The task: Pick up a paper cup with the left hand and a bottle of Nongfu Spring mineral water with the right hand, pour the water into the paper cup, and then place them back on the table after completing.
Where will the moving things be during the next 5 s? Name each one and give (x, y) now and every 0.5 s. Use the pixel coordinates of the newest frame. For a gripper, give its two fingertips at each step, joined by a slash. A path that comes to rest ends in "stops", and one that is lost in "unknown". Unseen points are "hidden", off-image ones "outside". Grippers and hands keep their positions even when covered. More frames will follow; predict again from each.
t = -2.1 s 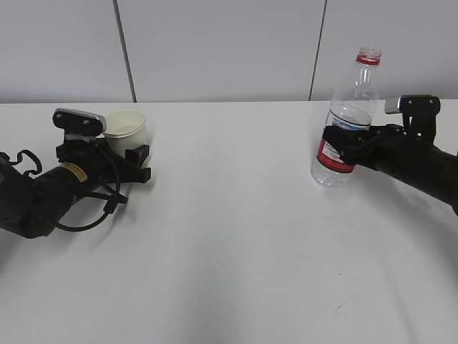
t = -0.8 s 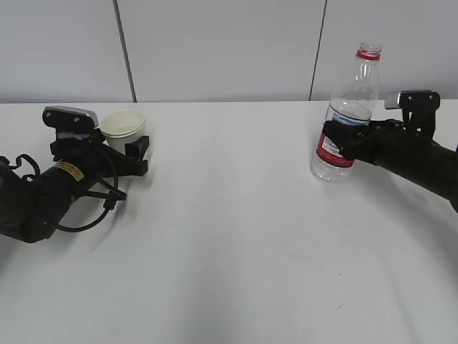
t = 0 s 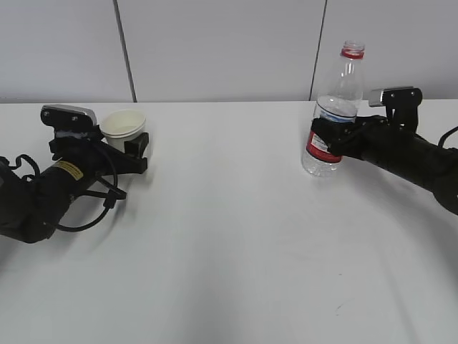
clear water bottle with red label: (334, 115) (334, 115) (334, 115) (333, 113) (331, 114) (327, 116) (328, 117) (327, 117) (326, 118) stops
robot's left gripper: (114, 132)/(143, 137) (114, 134)/(143, 139) (108, 142)/(137, 147) (101, 145)/(132, 151) stops
robot's right gripper: (316, 125)/(335, 122) (317, 125)/(335, 121) (317, 126)/(335, 122) (315, 125)/(333, 122) (311, 127)/(331, 122) (307, 134)/(333, 126) (310, 128)/(336, 120) (308, 132)/(334, 123) (311, 127)/(337, 120) (310, 134)/(336, 127) (320, 140)/(344, 134)

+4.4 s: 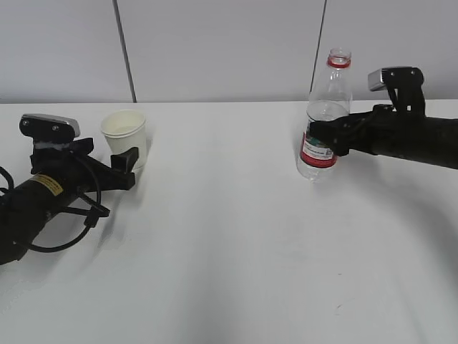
robot's left gripper: (102, 146)/(132, 151) (102, 146)/(132, 151) (106, 147)/(136, 153) (102, 128)/(133, 135) (89, 106)/(123, 113) (65, 112)/(101, 117) (39, 103)/(77, 106) (35, 50)/(72, 51) (14, 83)/(52, 85) outside outside
robot's right gripper: (312, 131)/(338, 124) (318, 141)/(341, 135) (330, 136)/(355, 128) (335, 131)/(360, 122) (343, 118)/(369, 107) (348, 117)/(376, 109) (363, 99)/(394, 93) outside outside outside outside

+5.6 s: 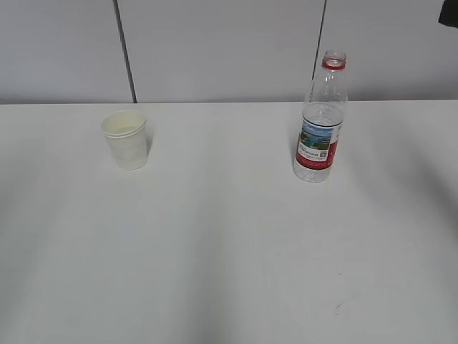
robot's right gripper: (441, 17)/outside (441, 20)/outside (441, 19)/outside (441, 19)/outside (450, 16)/outside (456, 35)/outside (417, 51)/(455, 40) outside outside outside outside

